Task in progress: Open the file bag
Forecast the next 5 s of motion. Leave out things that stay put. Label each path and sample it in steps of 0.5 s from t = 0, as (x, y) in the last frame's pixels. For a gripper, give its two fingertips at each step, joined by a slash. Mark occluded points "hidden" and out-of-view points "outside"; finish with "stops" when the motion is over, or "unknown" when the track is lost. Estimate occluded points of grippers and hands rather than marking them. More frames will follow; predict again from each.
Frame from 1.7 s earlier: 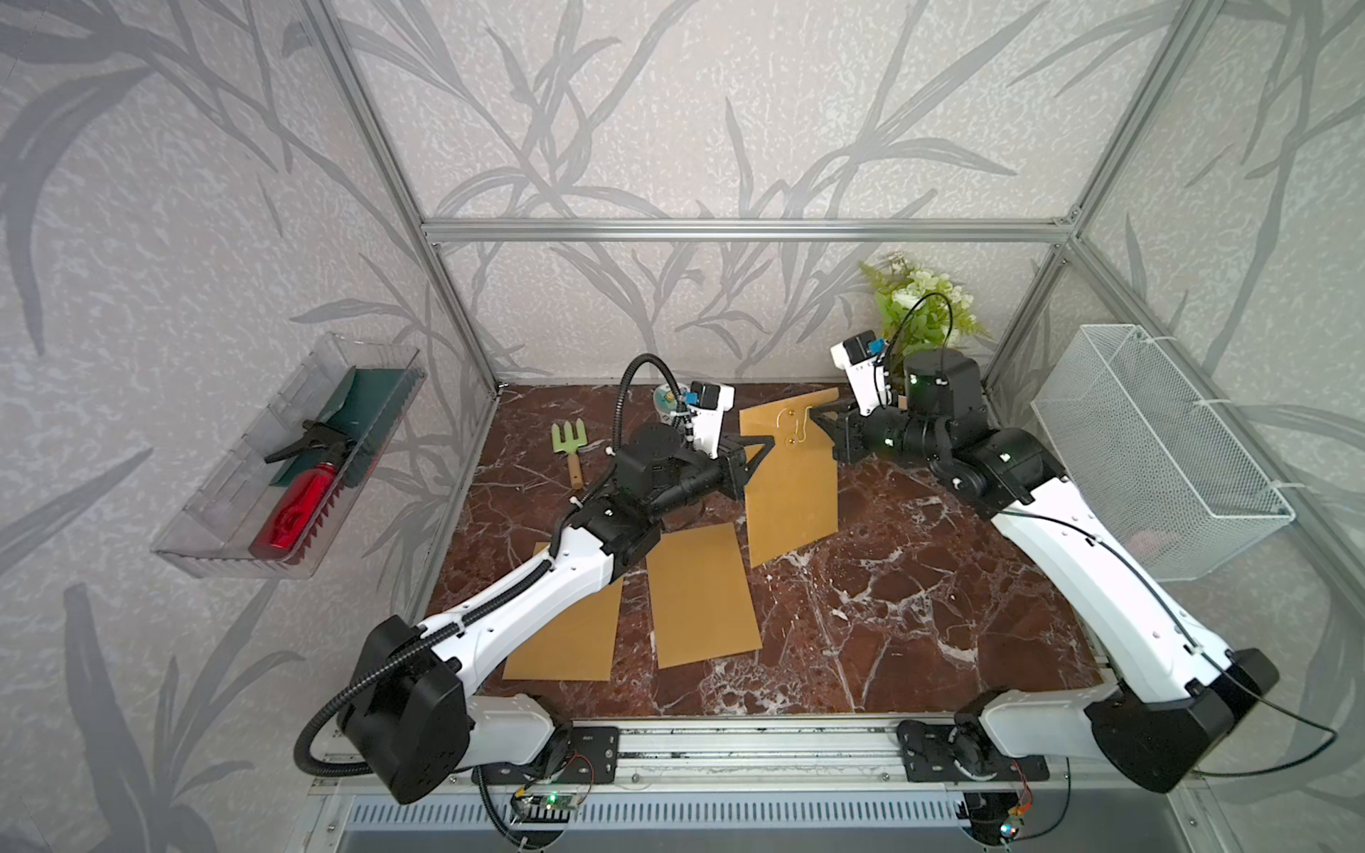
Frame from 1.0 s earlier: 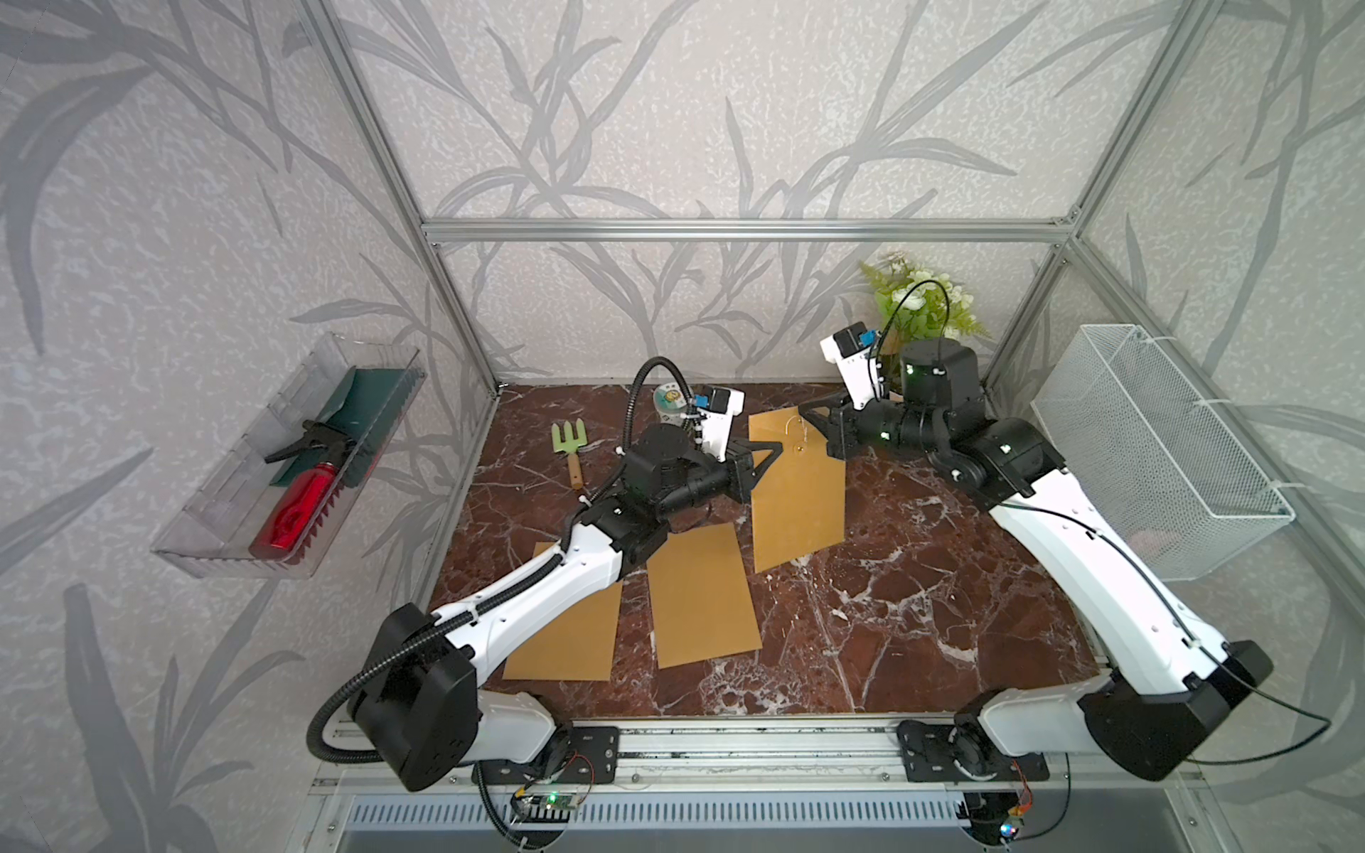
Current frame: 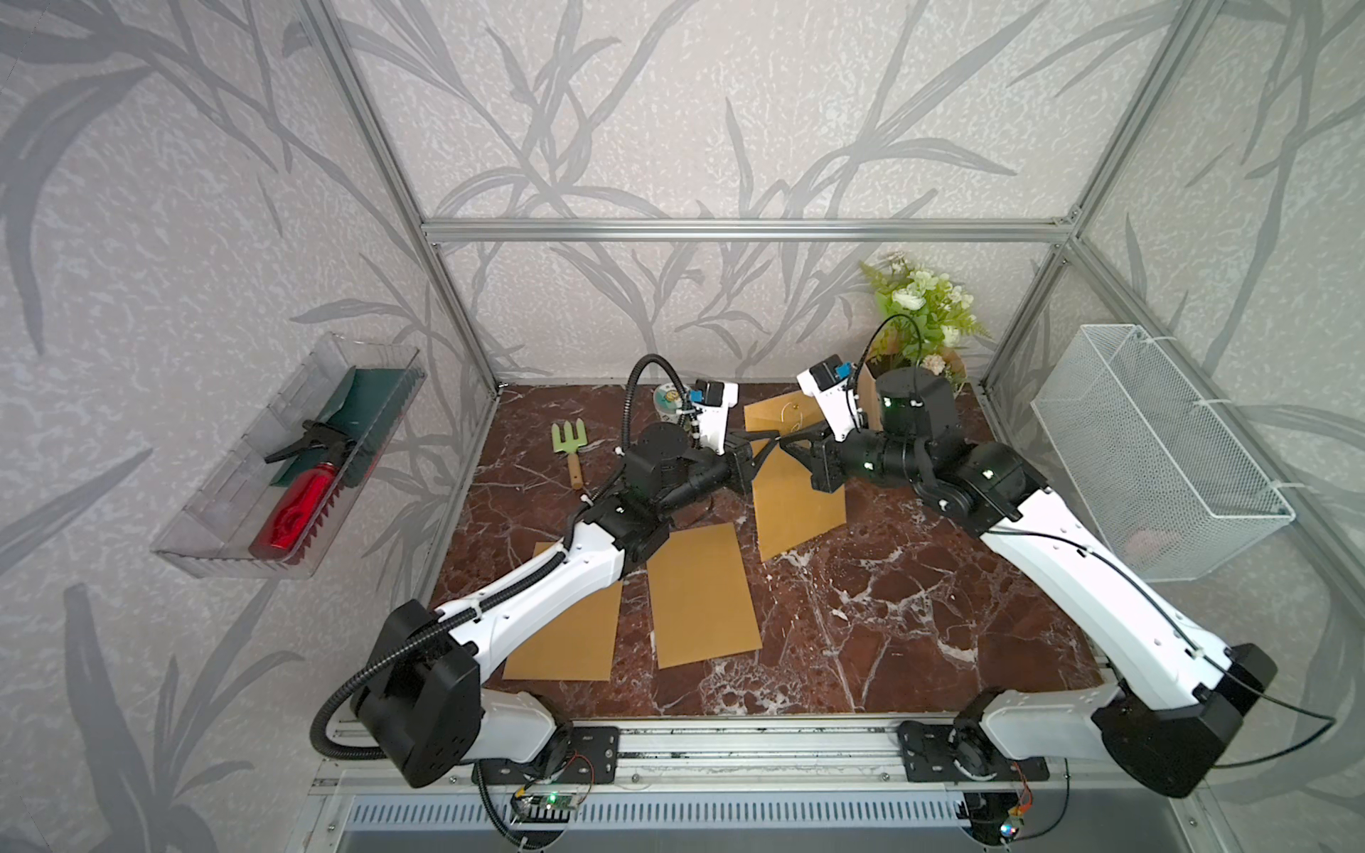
brown kraft file bag: (796, 469) (794, 454) (793, 446) (790, 442) (789, 440) (789, 442) (789, 445) (787, 453) (789, 467) (791, 478) (798, 488)
robot's right gripper: (780, 443)/(782, 442) (782, 466)/(784, 465) (788, 476)/(789, 476) (801, 476)/(802, 475) (823, 468)/(824, 467) (834, 455)/(836, 455) (855, 440)/(856, 440) (867, 424)/(868, 424) (875, 418)/(876, 417) (877, 406)/(879, 405) (852, 400)/(853, 400)

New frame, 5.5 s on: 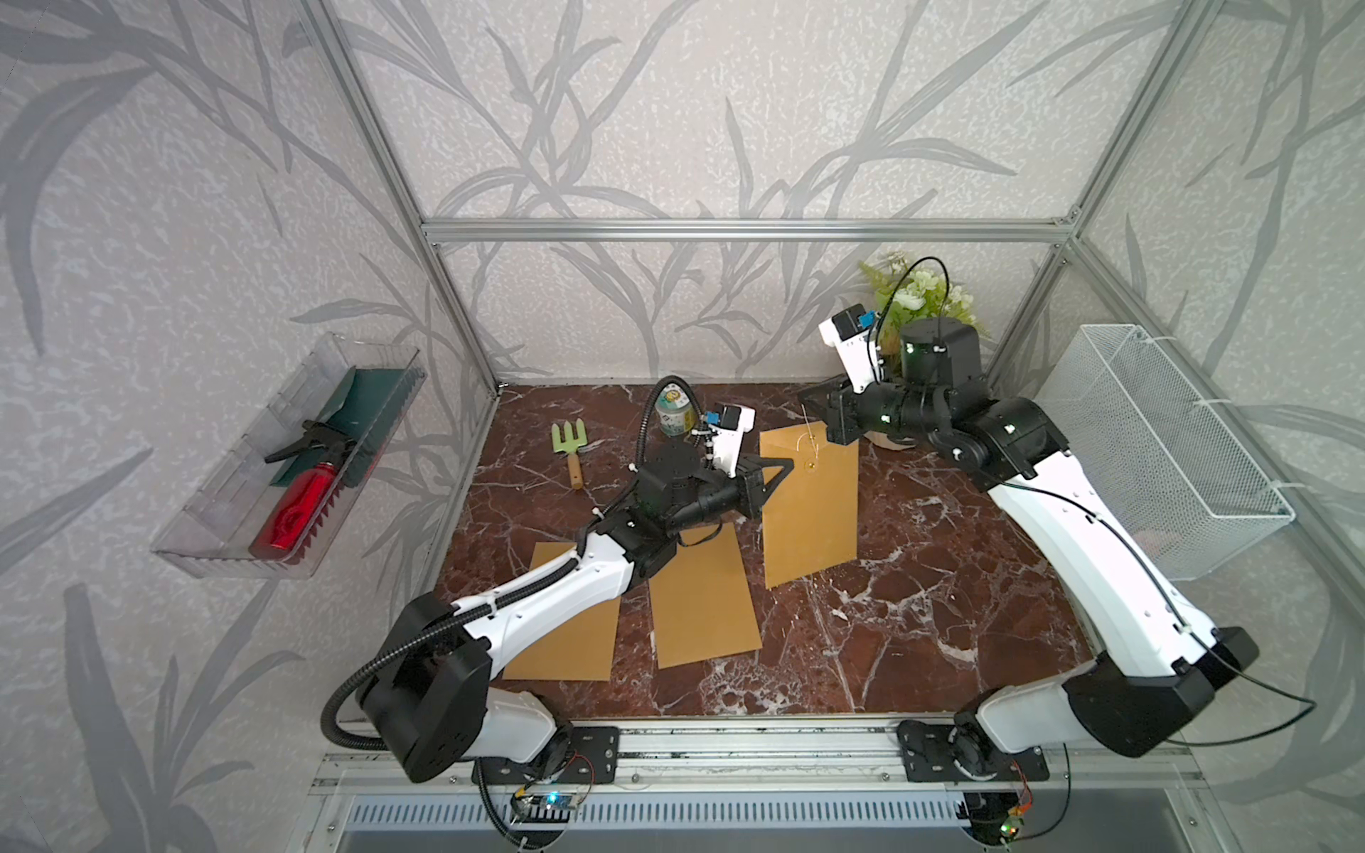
brown kraft file bag: (811, 499) (813, 501) (813, 499) (811, 492) (811, 489) (808, 488) (808, 486) (810, 486) (809, 486) (805, 476) (797, 465)
robot's left gripper: (792, 464)/(792, 464) (796, 465)/(796, 466) (794, 463)/(795, 464) (790, 457)/(791, 457) (790, 456)/(790, 457) (789, 456)/(789, 456) (788, 455)/(789, 455) (788, 454)/(789, 455) (788, 454)/(789, 454) (785, 441)/(785, 441) (775, 433)/(775, 433)
robot's right gripper: (799, 396)/(801, 395) (771, 401)/(773, 400) (811, 425)/(822, 418) (825, 449)/(841, 443) (819, 443)/(835, 438) (813, 442)/(824, 438) (814, 440)/(816, 440) (809, 438)/(810, 437) (794, 441)/(796, 440) (790, 454)/(791, 454) (796, 463)/(798, 462)

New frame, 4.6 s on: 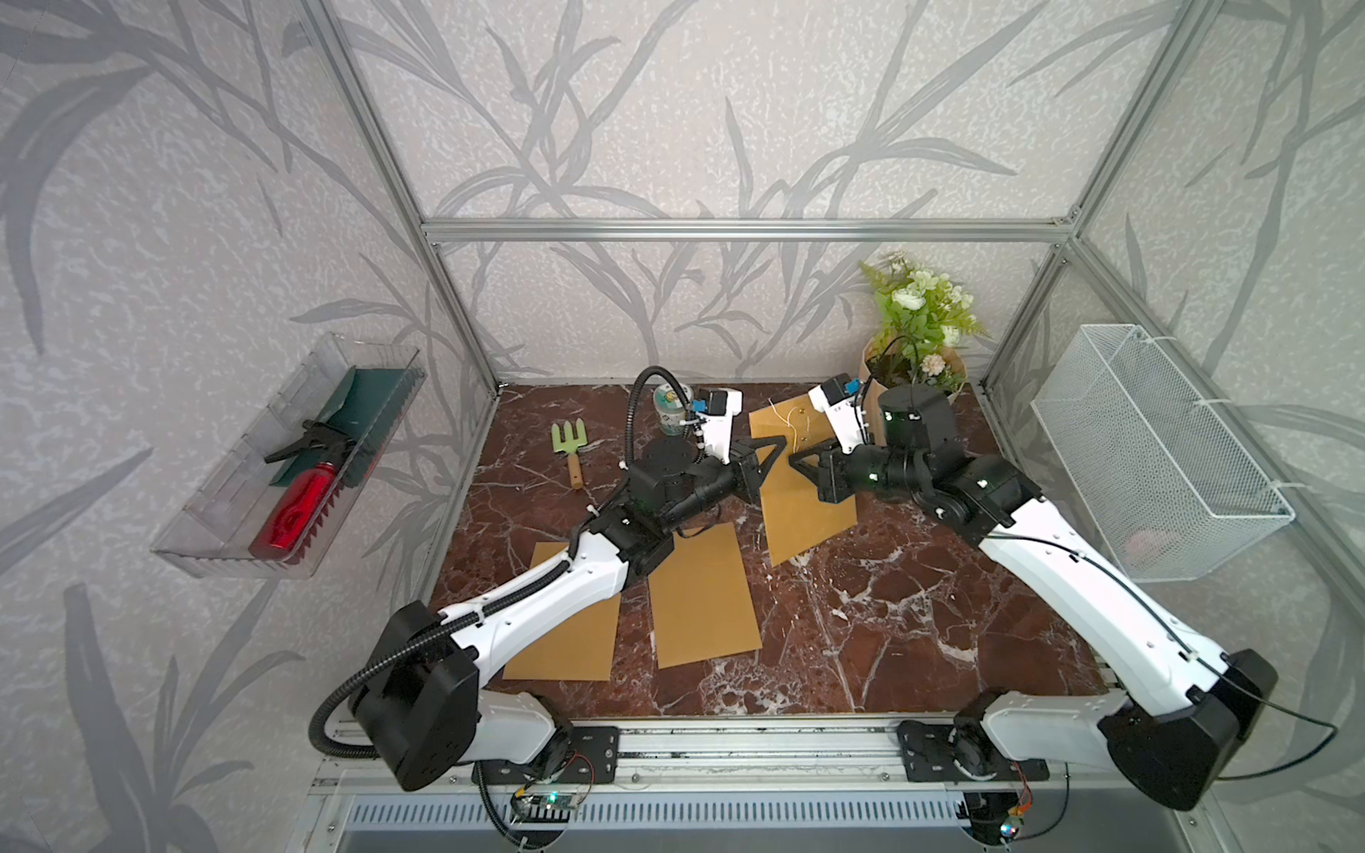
robot's left gripper: (782, 439)/(782, 439) (773, 431)/(774, 432) (769, 428)/(770, 429) (768, 430)/(768, 431) (767, 437)/(767, 437) (767, 442)/(768, 442) (766, 452)/(767, 452) (767, 464)/(768, 465) (776, 464)/(777, 464) stops
robot's right gripper: (790, 460)/(792, 459) (797, 463)/(798, 462) (809, 458)/(811, 457) (830, 449)/(831, 448) (840, 443)/(842, 442) (843, 433)/(844, 433) (851, 423)/(867, 418) (857, 443)/(878, 438) (837, 456)/(855, 452) (834, 448)/(853, 442) (834, 434)/(852, 428)

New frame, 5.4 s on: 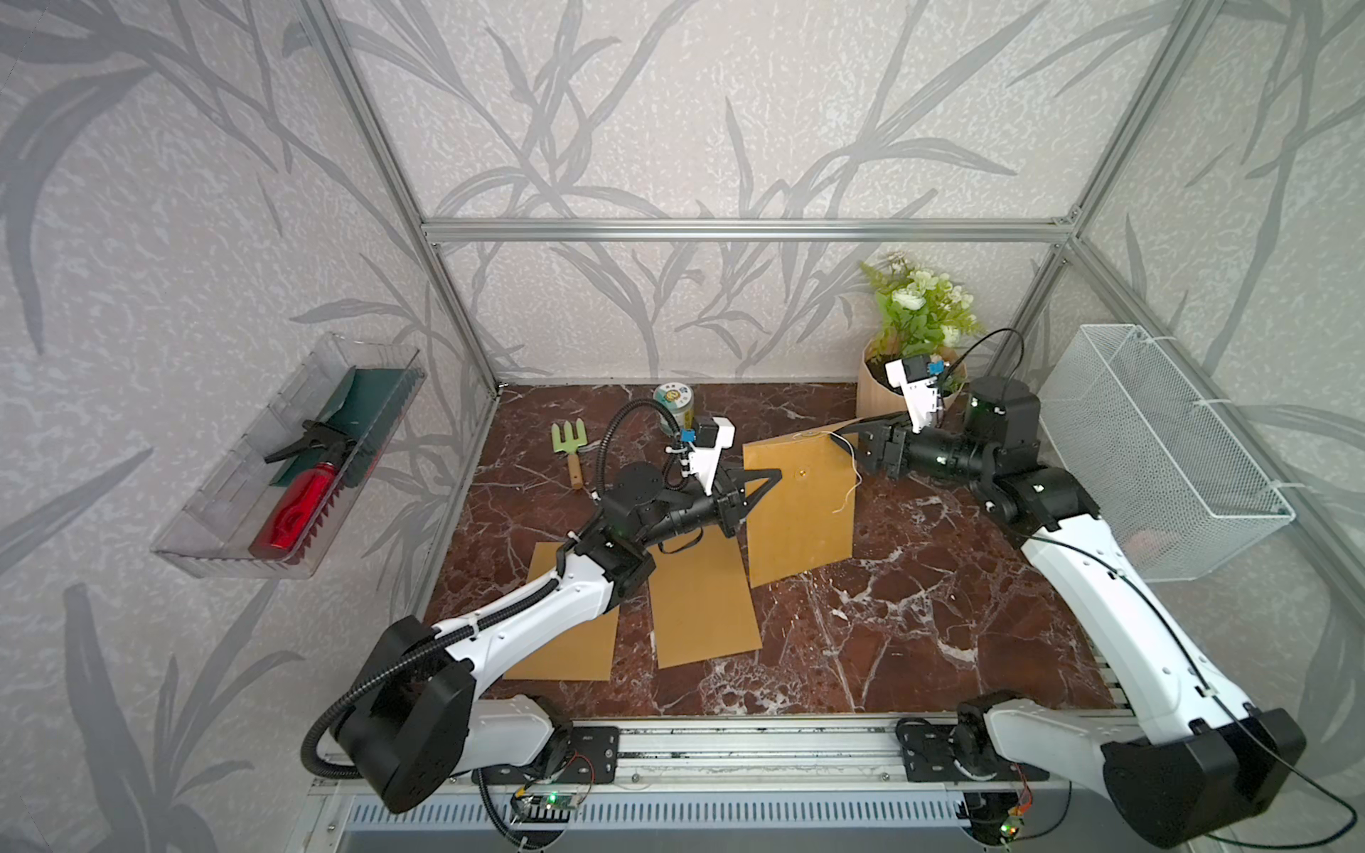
robot's left gripper: (780, 474)/(780, 475) (781, 474)/(781, 474) (780, 473)/(780, 473) (773, 464)/(779, 470) (766, 444)/(778, 454) (760, 433)/(776, 445) (766, 432)/(766, 433) (765, 427)/(765, 427) stops
robot's right gripper: (833, 432)/(850, 426) (836, 428)/(849, 423) (845, 422)/(849, 421) (843, 423)/(844, 422) (839, 432)/(840, 431) (837, 438)/(837, 437) (837, 438)/(838, 437) (831, 449)/(839, 443) (825, 462)/(833, 457) (830, 464)/(834, 461) (834, 472)/(835, 471)

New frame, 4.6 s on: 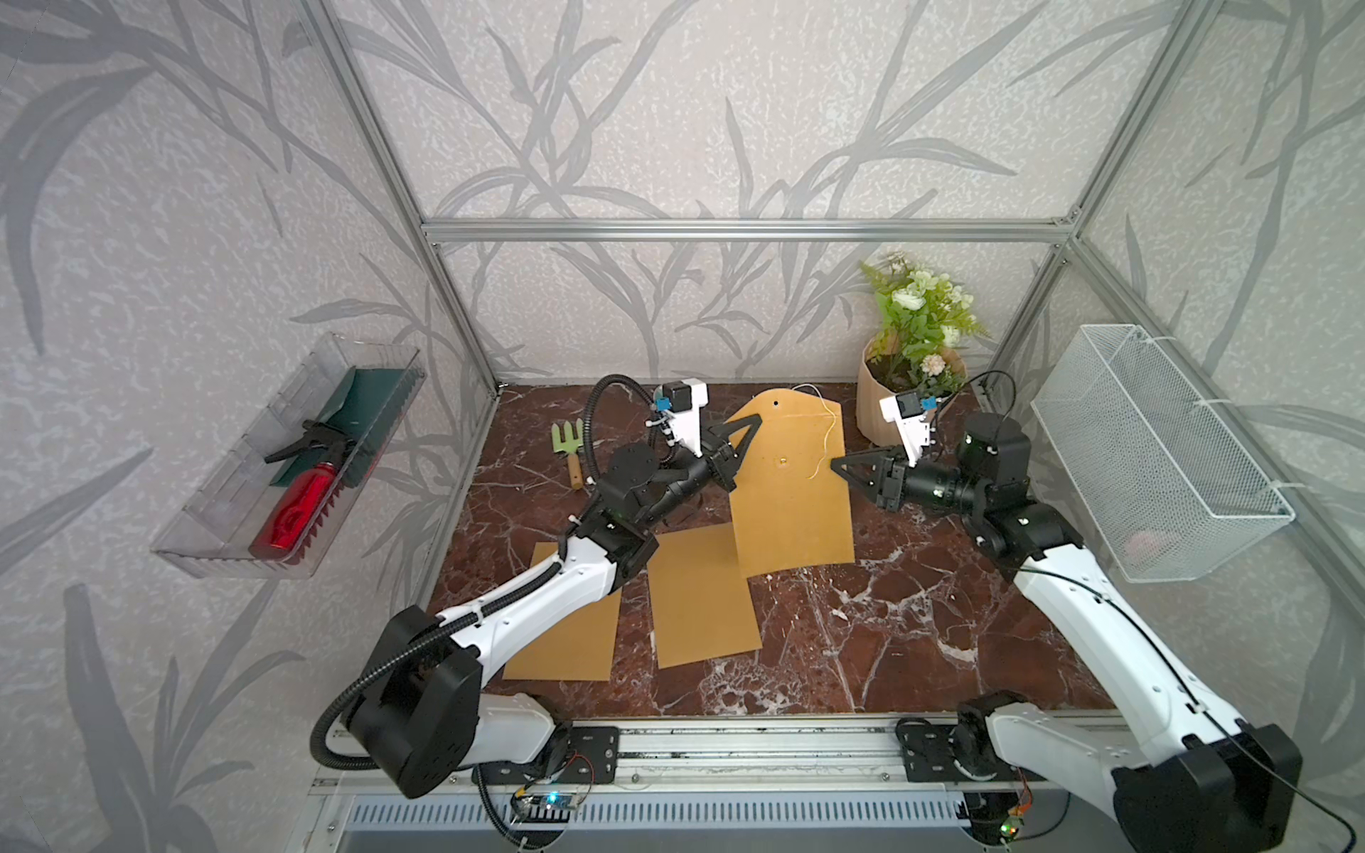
brown kraft file bag: (791, 484) (793, 497) (806, 522) (836, 529) (864, 534) (880, 535) (887, 538) (886, 541) stops
robot's left gripper: (758, 418)/(759, 418) (758, 421)/(762, 423) (746, 429)/(764, 435) (727, 427)/(747, 435) (709, 435)/(730, 443) (705, 441)/(725, 448) (701, 448)/(721, 454) (702, 448)/(721, 454) (700, 453)/(720, 458) (676, 465)/(698, 469) (640, 536)/(663, 537)
robot's right gripper: (830, 465)/(834, 462) (836, 476)/(837, 476) (844, 498)/(845, 498) (863, 499)/(864, 499) (885, 502)/(886, 502) (899, 498)/(900, 498) (910, 504)/(918, 505) (917, 507)/(924, 507) (918, 511)/(932, 512) (914, 489)/(933, 491) (837, 521)/(864, 519)

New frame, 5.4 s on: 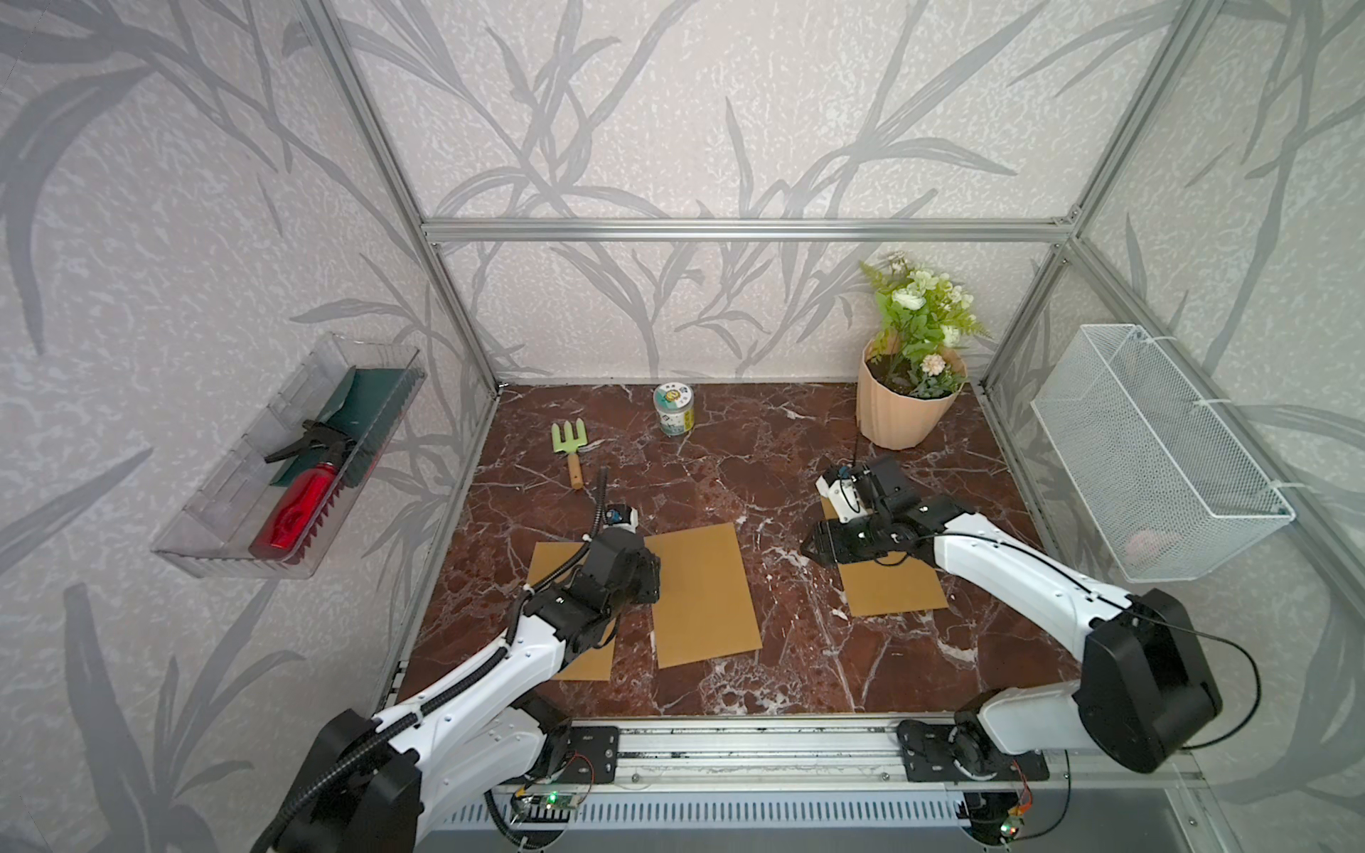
brown kraft file bag: (702, 593) (702, 593) (702, 593) (702, 593) (703, 593) (702, 591) (699, 590) (701, 584) (719, 559) (734, 539) (749, 519)
robot's left gripper: (633, 563)/(656, 562) (636, 577)/(658, 575) (640, 585)/(661, 582) (644, 585)/(661, 583) (649, 581)/(665, 579) (651, 578)/(666, 576) (651, 578)/(666, 576) (646, 584)/(665, 580) (661, 545)/(683, 541) (675, 511)/(696, 507) (698, 484)/(715, 482)
robot's right gripper: (802, 551)/(829, 547) (772, 567)/(797, 564) (757, 579)/(781, 576) (746, 583)/(769, 581) (730, 581)/(752, 579) (721, 579)/(741, 578) (725, 583)/(736, 583) (725, 578)/(728, 578) (737, 553)/(738, 553) (778, 526)/(779, 526) (787, 512)/(788, 512)

